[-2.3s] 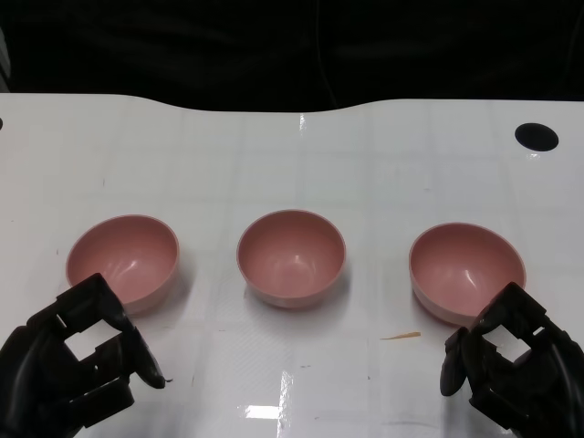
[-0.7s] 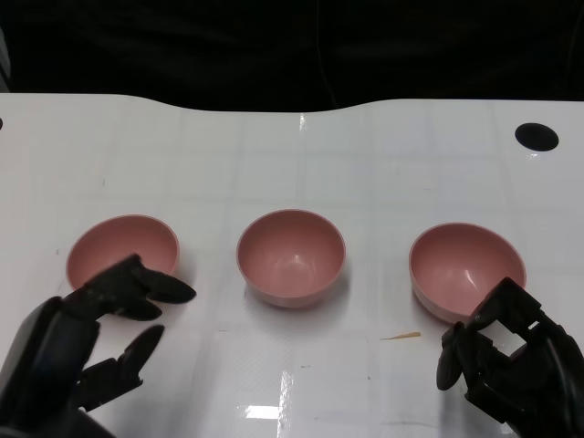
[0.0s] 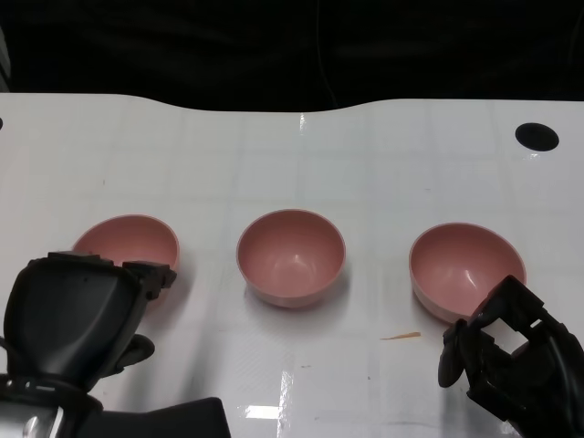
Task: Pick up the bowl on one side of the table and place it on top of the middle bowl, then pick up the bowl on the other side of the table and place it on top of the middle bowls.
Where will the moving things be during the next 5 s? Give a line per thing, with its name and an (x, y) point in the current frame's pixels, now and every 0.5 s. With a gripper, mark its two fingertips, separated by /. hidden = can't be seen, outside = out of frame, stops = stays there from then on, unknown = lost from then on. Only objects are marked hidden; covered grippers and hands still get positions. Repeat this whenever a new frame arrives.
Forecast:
pink bowl: (123, 265) (123, 265) (123, 265) (120, 264) (116, 258) (121, 244) (132, 228) (165, 207) (230, 180) (286, 163) (305, 189)
left gripper: (152, 347)/(166, 286) (151, 349)/(155, 283) (151, 340)/(148, 276) (142, 325)/(144, 278) (136, 309)/(141, 279) (146, 297)/(148, 266) (157, 280)/(156, 248) (184, 262)/(184, 229) (235, 240)/(241, 210) (279, 228)/(291, 199) (294, 249)/(310, 220)

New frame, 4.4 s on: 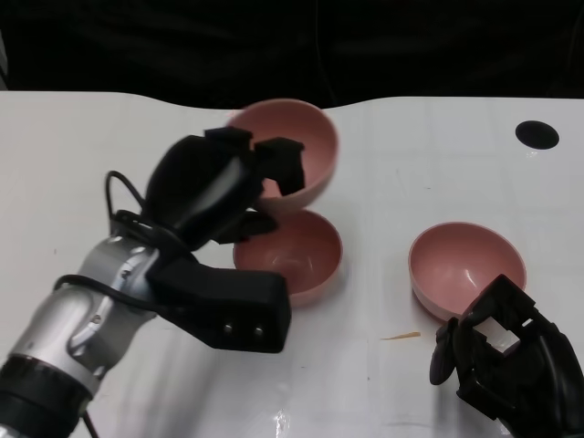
pink bowl: (282, 158) (301, 183) (320, 209) (301, 213) (286, 218) (285, 223) (284, 229) (283, 233) (280, 242) stops
left gripper: (276, 224)/(287, 194) (291, 245)/(306, 216) (306, 266)/(325, 237) (291, 268)/(311, 240) (278, 276)/(297, 247) (277, 279)/(297, 251) (276, 282)/(296, 254) (275, 285)/(296, 257) (294, 294)/(310, 222) (303, 299)/(315, 206) (265, 331)/(267, 246)
right gripper: (435, 382)/(450, 343) (435, 383)/(450, 344) (435, 383)/(450, 344) (438, 384)/(452, 344) (439, 385)/(453, 345) (439, 384)/(453, 344) (438, 384)/(453, 344) (438, 383)/(453, 343) (438, 383)/(453, 343) (438, 383)/(453, 343) (454, 369)/(466, 331)

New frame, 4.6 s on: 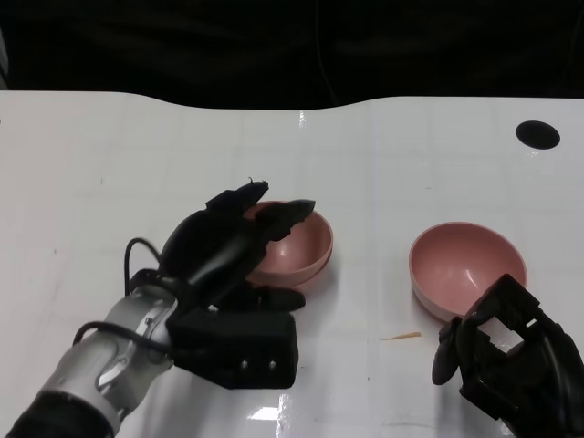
pink bowl: (467, 275) (467, 275) (467, 275) (467, 275) (467, 275) (467, 275) (478, 275) (481, 273) (477, 271) (473, 268) (464, 239)
left gripper: (304, 300)/(315, 204) (255, 339)/(255, 256) (207, 378)/(196, 308) (158, 417)/(136, 360) (138, 422)/(115, 354) (118, 427)/(95, 349) (123, 412)/(94, 332) (129, 408)/(100, 328) (131, 406)/(103, 327) stops
right gripper: (438, 383)/(453, 343) (458, 365)/(469, 328) (478, 347)/(486, 313) (497, 329)/(503, 297) (483, 341)/(476, 280) (469, 352)/(449, 262) (461, 342)/(438, 264) (458, 350)/(432, 276) (454, 339)/(438, 281) (449, 328)/(445, 287) (443, 296)/(443, 261)

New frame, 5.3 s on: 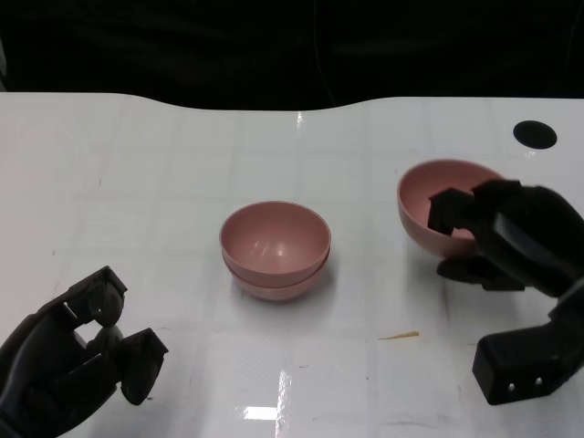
pink bowl: (456, 211) (399, 204) (343, 197) (301, 201) (281, 224) (278, 226) (281, 217) (281, 217) (280, 222) (276, 232) (280, 230)
left gripper: (134, 402)/(107, 324) (136, 403)/(110, 325) (138, 404)/(112, 325) (141, 405)/(115, 327) (144, 407)/(119, 328) stops
right gripper: (438, 269)/(439, 234) (393, 266)/(387, 231) (349, 262)/(335, 229) (315, 269)/(293, 237) (296, 290)/(267, 263) (289, 291)/(263, 265) (288, 281)/(266, 252) (286, 280)/(267, 249) (284, 285)/(265, 251) (293, 303)/(254, 255) (298, 310)/(249, 236)

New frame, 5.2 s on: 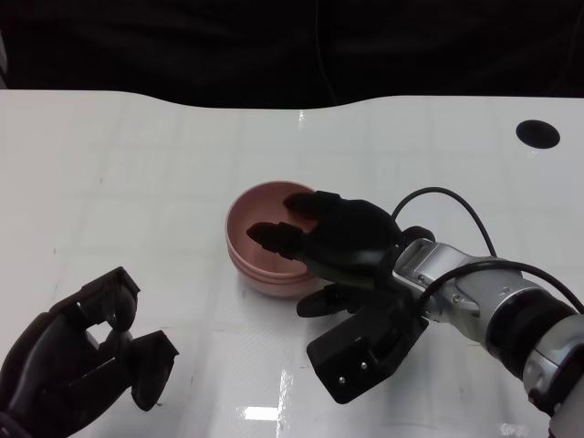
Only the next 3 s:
left gripper: (145, 409)/(120, 329) (144, 410)/(119, 332) (144, 410)/(119, 332) (142, 404)/(118, 326) (139, 399)/(114, 320) stops
right gripper: (297, 310)/(247, 231) (310, 281)/(257, 191) (350, 256)/(308, 145) (422, 249)/(412, 184) (435, 324)/(429, 270) (439, 345)/(440, 296) (443, 366)/(452, 323)

